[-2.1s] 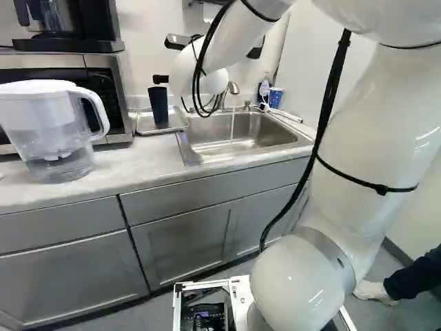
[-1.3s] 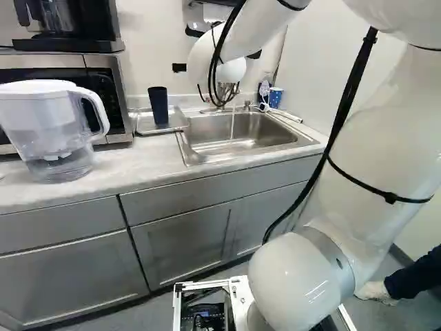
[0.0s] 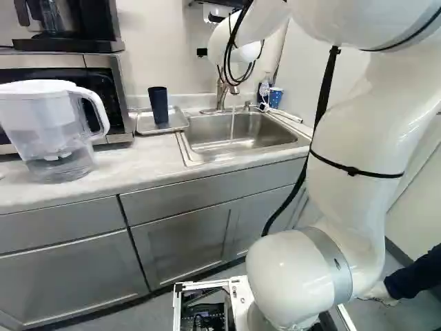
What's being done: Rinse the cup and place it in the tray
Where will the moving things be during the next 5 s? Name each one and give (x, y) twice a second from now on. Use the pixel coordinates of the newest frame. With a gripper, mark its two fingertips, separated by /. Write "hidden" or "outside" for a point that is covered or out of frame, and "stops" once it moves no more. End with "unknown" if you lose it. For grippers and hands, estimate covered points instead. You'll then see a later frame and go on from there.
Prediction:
black two-finger gripper: (206, 56)/(236, 59) (205, 56)/(235, 59) (204, 59)/(234, 61) (202, 61)/(233, 62) (202, 63)/(232, 64) (202, 65)/(232, 64) (202, 67)/(233, 65) (202, 67)/(233, 66) (207, 68)/(238, 67) (211, 69)/(244, 67) (216, 70)/(249, 68)

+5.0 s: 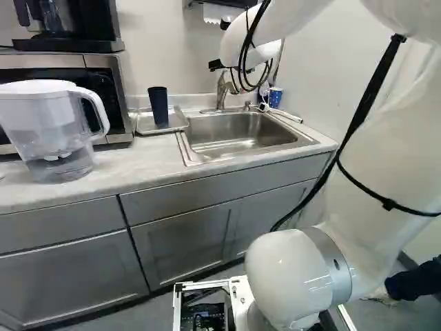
black two-finger gripper: (216, 70)/(249, 68) (221, 73)/(256, 72) (221, 89)/(259, 87) (225, 105)/(263, 102) stops

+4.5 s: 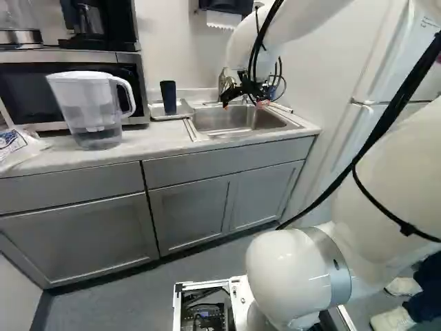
black two-finger gripper: (225, 108)/(263, 105) (225, 108)/(263, 105) (225, 108)/(263, 105) (225, 108)/(263, 105) (225, 108)/(263, 105) (225, 109)/(263, 107) (224, 112)/(262, 113) (222, 118)/(260, 124) (224, 127)/(260, 139) (225, 137)/(260, 154) (228, 147)/(262, 174)

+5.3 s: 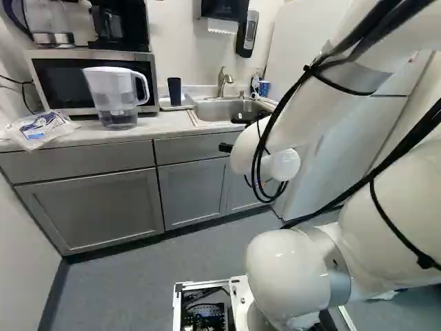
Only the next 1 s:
black two-finger gripper: (229, 153)/(263, 184) (232, 160)/(265, 195) (233, 163)/(266, 200)

